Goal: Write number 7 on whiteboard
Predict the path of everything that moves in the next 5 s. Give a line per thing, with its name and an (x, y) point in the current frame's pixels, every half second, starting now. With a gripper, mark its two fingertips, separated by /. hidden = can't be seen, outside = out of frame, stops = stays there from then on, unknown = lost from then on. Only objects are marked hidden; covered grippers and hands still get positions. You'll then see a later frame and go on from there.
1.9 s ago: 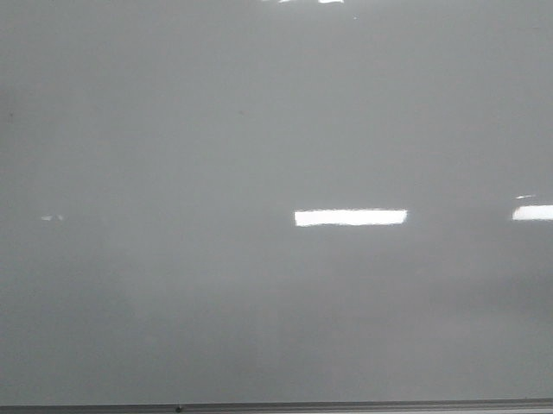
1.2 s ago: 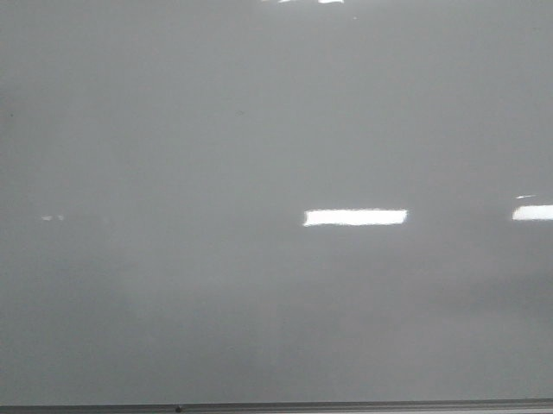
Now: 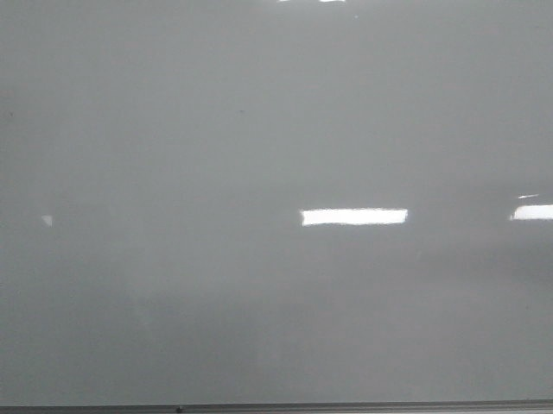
black whiteboard marker with red taped attachment: hidden hidden hidden hidden hidden hidden hidden (22, 122) (108, 118) (182, 115) (210, 110)
robot's left gripper: outside outside outside outside outside outside outside (24, 142)/(30, 149) (148, 156)/(143, 171) (164, 144)/(160, 160) (172, 136)/(169, 151)
robot's right gripper: outside outside outside outside outside outside outside outside outside (241, 68)/(287, 73) (204, 69)/(225, 69)

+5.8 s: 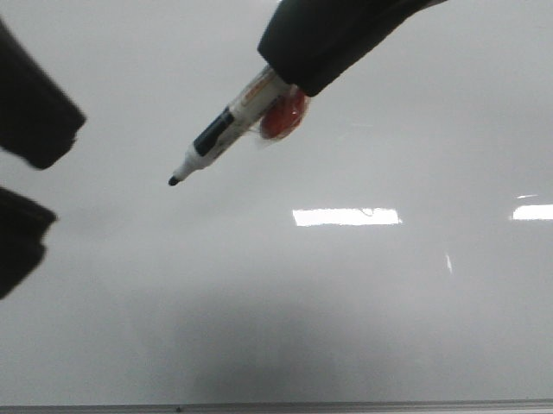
black whiteboard marker with red taped attachment: (254, 102) (266, 80) (206, 14) (204, 68) (290, 64) (273, 129) (231, 155) (186, 117) (140, 153) (135, 161) (129, 169)
robot's left gripper: (83, 98)/(59, 175) outside outside outside outside outside outside outside (98, 109)/(95, 175) (106, 141)/(106, 167) (106, 147)/(105, 161)
robot's right gripper: (283, 59)/(296, 60) (302, 42)/(316, 44) outside (208, 42)/(225, 44) (304, 44)/(318, 47) (284, 108)/(299, 109) (236, 161)/(250, 160) (240, 72)/(252, 75) (152, 104)/(170, 105) (151, 114)/(168, 116) (149, 113)/(166, 115)

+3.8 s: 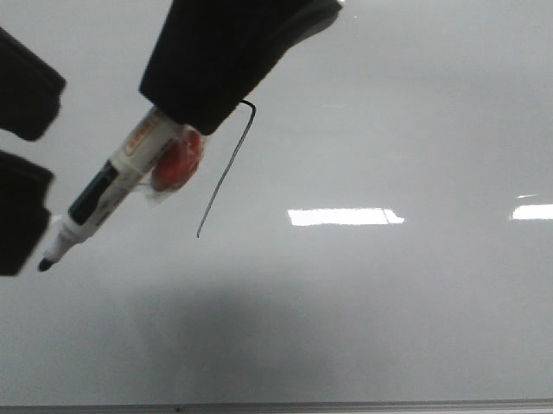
black whiteboard marker with red taped attachment: (143, 150) (137, 158) (131, 166) (127, 170) (40, 120) hidden hidden hidden hidden hidden hidden
robot's left gripper: (51, 59)/(33, 131) (107, 133)/(107, 177) (106, 147)/(105, 161) (106, 150)/(105, 163) (25, 113)/(31, 118) outside outside outside outside outside outside
robot's right gripper: (179, 96)/(194, 99) (147, 109)/(165, 111) (152, 115)/(169, 117) (106, 84)/(160, 98) outside outside outside outside outside outside outside

